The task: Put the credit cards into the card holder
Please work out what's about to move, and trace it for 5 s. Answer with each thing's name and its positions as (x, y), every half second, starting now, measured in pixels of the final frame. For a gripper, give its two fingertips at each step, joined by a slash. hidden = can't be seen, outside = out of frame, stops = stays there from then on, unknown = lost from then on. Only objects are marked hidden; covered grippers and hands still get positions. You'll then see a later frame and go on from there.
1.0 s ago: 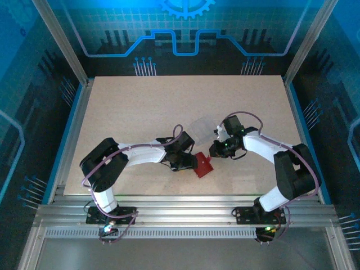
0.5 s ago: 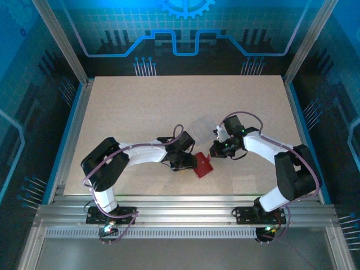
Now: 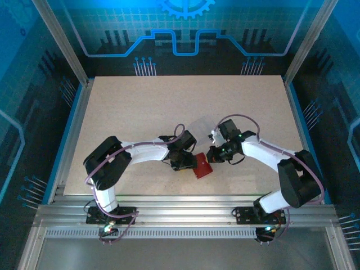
robot's left gripper: (185, 169)/(194, 168) (185, 169)/(194, 168) (185, 169)/(194, 168) (185, 169)/(194, 168) (185, 169)/(194, 168) (185, 169)/(194, 168) (185, 169)/(194, 168) (186, 169)/(194, 168) (186, 169)/(194, 168) (168, 155)/(186, 150) (115, 136)/(136, 132)
robot's right gripper: (208, 161)/(208, 161) (205, 164)/(205, 164) (204, 163)/(204, 163) (203, 164)/(204, 163) (206, 163)/(206, 163) (205, 163)/(205, 163) (204, 163)/(205, 163) (204, 164)/(204, 163) (203, 164)/(203, 164) (196, 159)/(208, 156) (236, 125)/(258, 130)

